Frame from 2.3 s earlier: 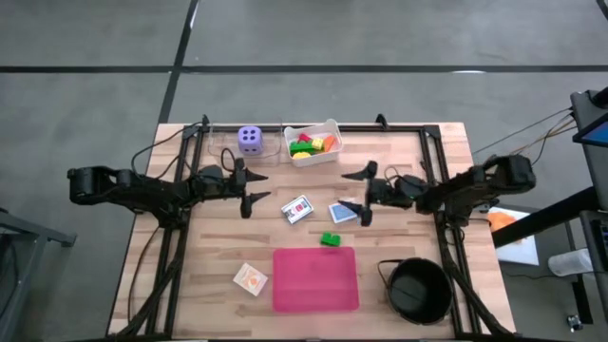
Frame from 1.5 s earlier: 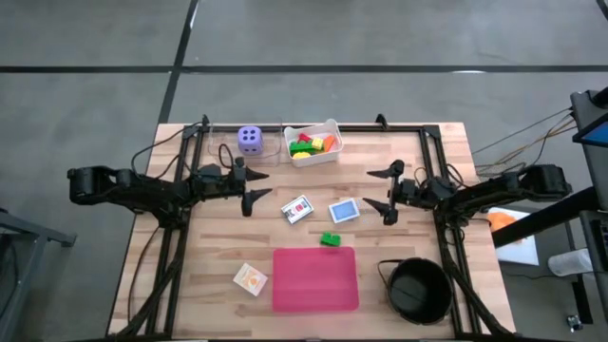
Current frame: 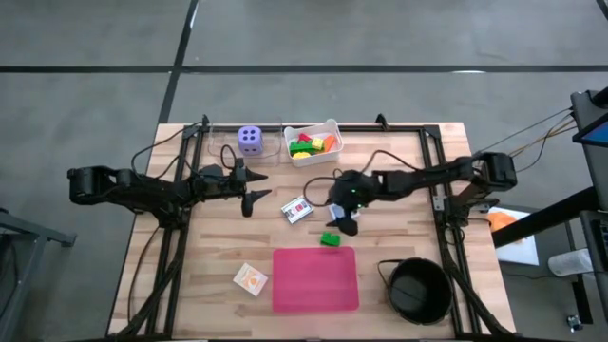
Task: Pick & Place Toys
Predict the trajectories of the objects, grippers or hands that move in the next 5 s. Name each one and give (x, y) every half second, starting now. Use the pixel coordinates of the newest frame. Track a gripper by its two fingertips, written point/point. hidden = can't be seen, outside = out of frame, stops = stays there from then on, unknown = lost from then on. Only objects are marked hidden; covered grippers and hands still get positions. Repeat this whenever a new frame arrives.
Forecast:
green toy block: (331, 239) (331, 239) (331, 239) (330, 239) (329, 236) (329, 232) (309, 227) (313, 187) (323, 154) (330, 134) (332, 138)
robot's right gripper: (326, 226)/(325, 206) (331, 235)/(331, 215) (332, 247)/(330, 227) (332, 247)/(330, 227) (331, 238)/(331, 235) (330, 231)/(330, 231) (309, 226)/(308, 226) (312, 186)/(312, 186) (326, 138)/(326, 138) (330, 135)/(330, 135) (328, 139)/(333, 131)

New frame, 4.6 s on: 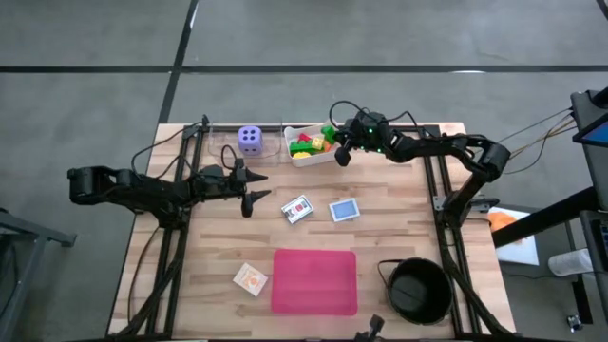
robot's left gripper: (268, 179)/(271, 192) (268, 179)/(271, 192) (268, 179)/(271, 192) (268, 179)/(271, 192) (270, 183)/(272, 196) (275, 186)/(279, 206) (292, 191)/(295, 214) (300, 194)/(304, 217) (296, 194)/(302, 216) (294, 198)/(300, 217) (292, 194)/(297, 211)
robot's right gripper: (330, 135)/(330, 135) (328, 140)/(334, 131) (317, 144)/(322, 132) (327, 175)/(328, 161) (354, 186)/(356, 172) (353, 190)/(355, 177) (346, 195)/(347, 181) stops

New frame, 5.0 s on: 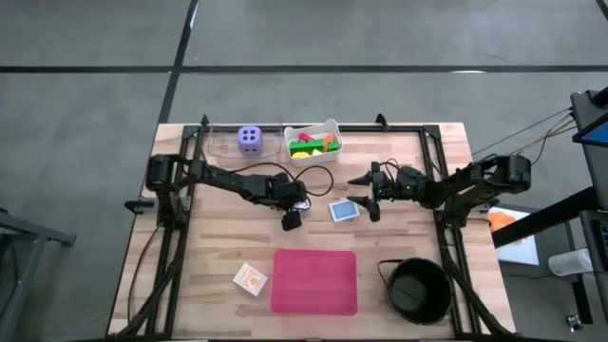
white and navy card box: (295, 204) (299, 201) (304, 216) (306, 236) (307, 253) (307, 264) stops
robot's left gripper: (292, 194)/(297, 211) (297, 191)/(301, 207) (303, 205)/(305, 223) (308, 228)/(307, 247) (312, 246)/(310, 264) (309, 256)/(304, 274) (309, 252)/(304, 278) (318, 244)/(314, 269) (298, 213)/(299, 237) (266, 194)/(269, 218) (263, 194)/(265, 217)
robot's right gripper: (346, 197)/(347, 183) (346, 197)/(347, 184) (346, 197)/(347, 184) (346, 197)/(347, 183) (346, 198)/(347, 185) (346, 201)/(347, 188) (346, 201)/(347, 188) (345, 203)/(346, 190) (344, 210)/(343, 196) (331, 210)/(331, 196) (338, 212)/(337, 191)

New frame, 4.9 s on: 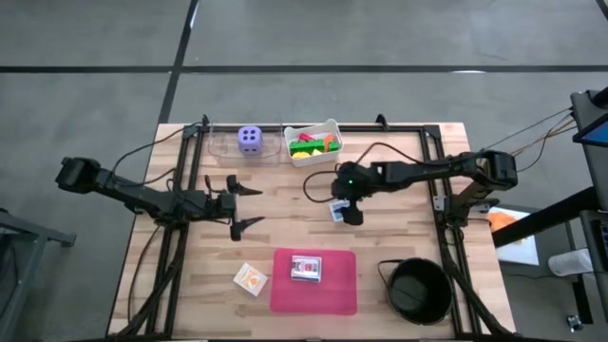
light blue card box: (344, 210) (344, 210) (342, 211) (340, 210) (332, 208) (322, 223) (320, 253) (324, 272) stops
robot's right gripper: (334, 211)/(333, 194) (346, 213)/(344, 192) (348, 221)/(345, 201) (347, 220)/(344, 203) (340, 214)/(338, 196) (329, 233)/(325, 215) (328, 261)/(321, 242) (333, 277)/(326, 259) (334, 280)/(326, 260) (309, 279)/(300, 257) (299, 257)/(293, 234)

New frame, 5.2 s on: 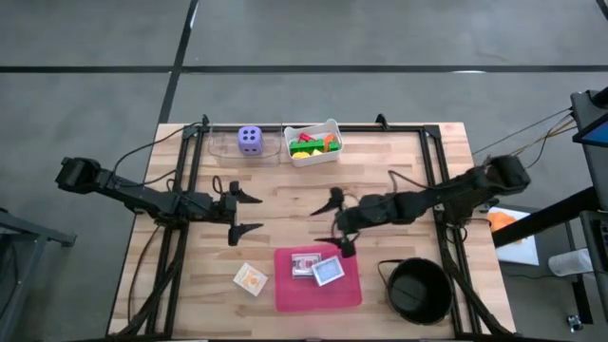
robot's left gripper: (263, 202)/(263, 224) (260, 228)/(256, 253) (261, 247)/(257, 274) (259, 263)/(253, 290) (257, 263)/(251, 289) (254, 268)/(246, 294) (251, 267)/(243, 293) (252, 267)/(243, 293) (252, 266)/(243, 291) stops
robot's right gripper: (314, 240)/(310, 218) (334, 234)/(331, 212) stops

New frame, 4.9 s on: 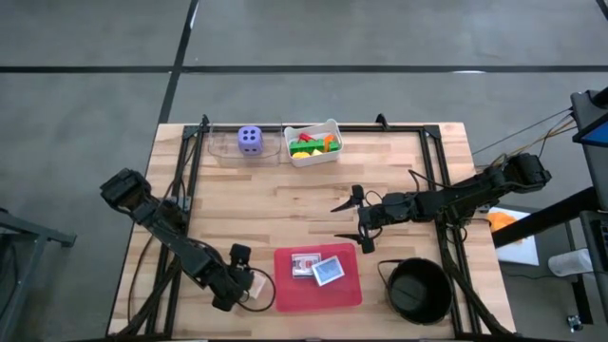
orange and white card box: (250, 283) (250, 282) (252, 280) (268, 276) (291, 269) (294, 282) (297, 292) stops
robot's left gripper: (250, 268)/(244, 288) (253, 268)/(247, 288) (251, 268)/(246, 289) (267, 262)/(263, 285) (295, 256)/(289, 278) (304, 263)/(295, 285) (306, 261)/(296, 286) (313, 255)/(302, 283) (272, 236)/(260, 265) (248, 216)/(240, 242) (239, 206)/(232, 231)

